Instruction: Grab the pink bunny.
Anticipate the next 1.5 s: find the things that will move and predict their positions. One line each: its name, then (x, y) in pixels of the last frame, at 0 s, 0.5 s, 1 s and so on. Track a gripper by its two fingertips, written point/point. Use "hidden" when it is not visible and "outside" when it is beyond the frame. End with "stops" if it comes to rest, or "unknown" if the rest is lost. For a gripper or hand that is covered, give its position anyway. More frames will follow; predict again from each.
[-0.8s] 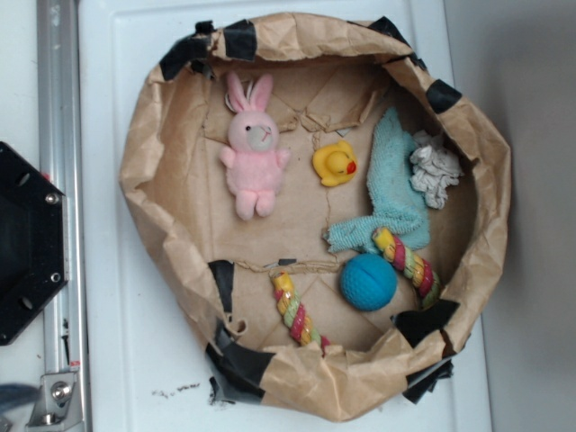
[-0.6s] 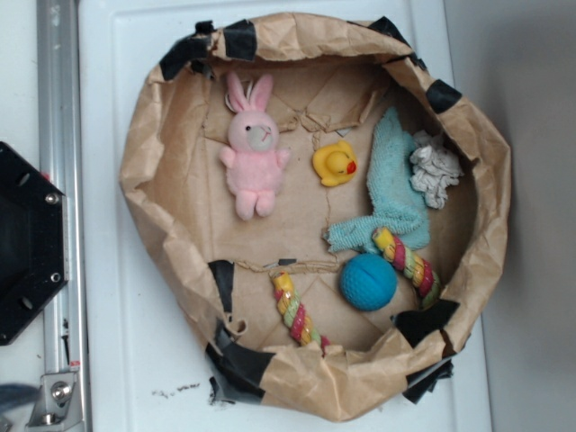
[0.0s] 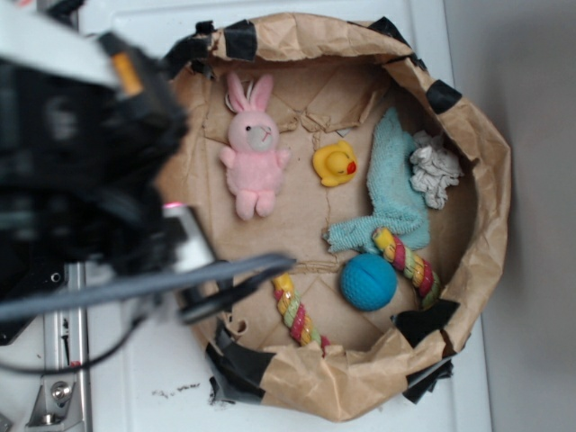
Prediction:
robot gripper: (99, 212)/(167, 193) (204, 178)/(279, 167) (224, 168)/(295, 159) (225, 162)/(285, 153)

